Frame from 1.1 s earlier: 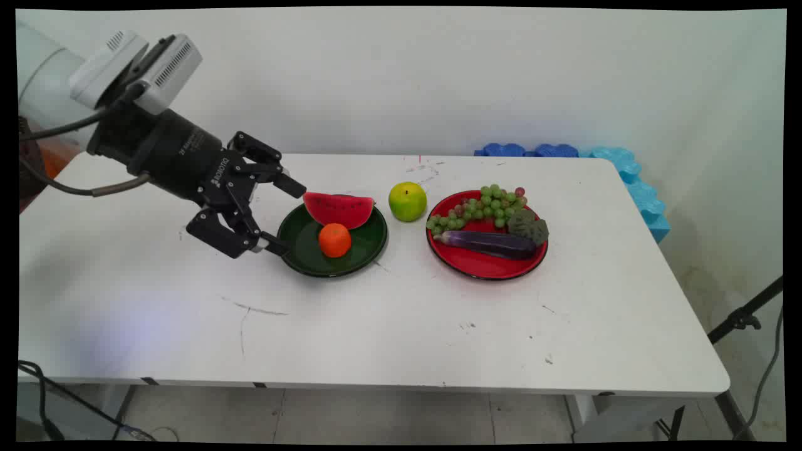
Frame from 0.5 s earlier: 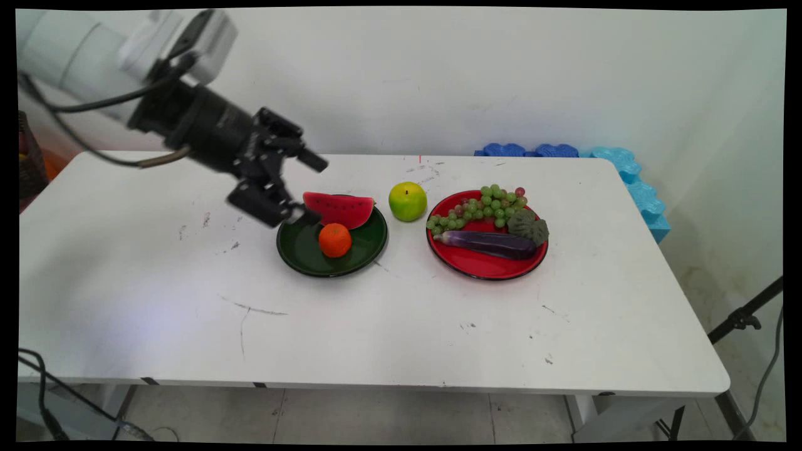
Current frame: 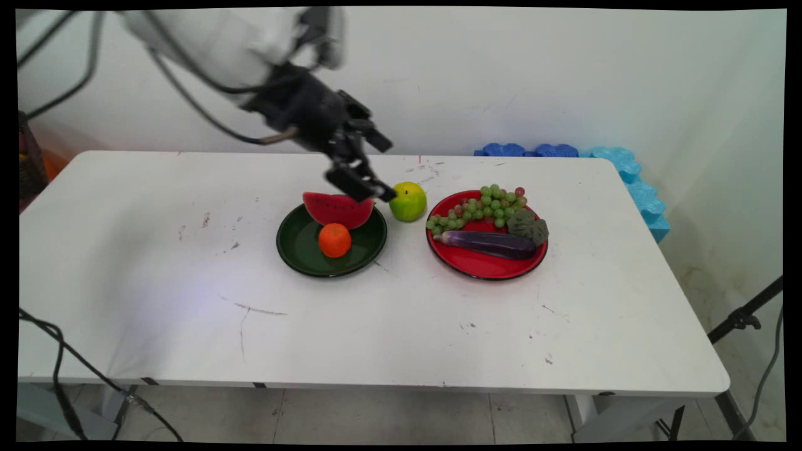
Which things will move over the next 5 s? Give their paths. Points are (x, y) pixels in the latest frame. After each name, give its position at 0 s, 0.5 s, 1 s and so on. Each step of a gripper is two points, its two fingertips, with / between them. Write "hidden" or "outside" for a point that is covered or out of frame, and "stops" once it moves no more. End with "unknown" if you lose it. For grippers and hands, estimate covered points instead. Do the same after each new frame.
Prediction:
purple eggplant: (489, 244) (489, 244) (489, 244) (489, 244) (490, 245) (499, 240) (501, 232) (473, 239) (435, 276) (419, 308) (414, 331)
black robot gripper: (390, 147)/(393, 197) (438, 163)/(443, 211) (465, 191)/(464, 234) (479, 212)/(479, 253) (486, 229)/(486, 260) (493, 231)/(494, 250) (495, 223)/(494, 243) (467, 230)/(463, 252) (429, 266)/(422, 288) (413, 298)/(405, 319) (409, 322)/(402, 345)

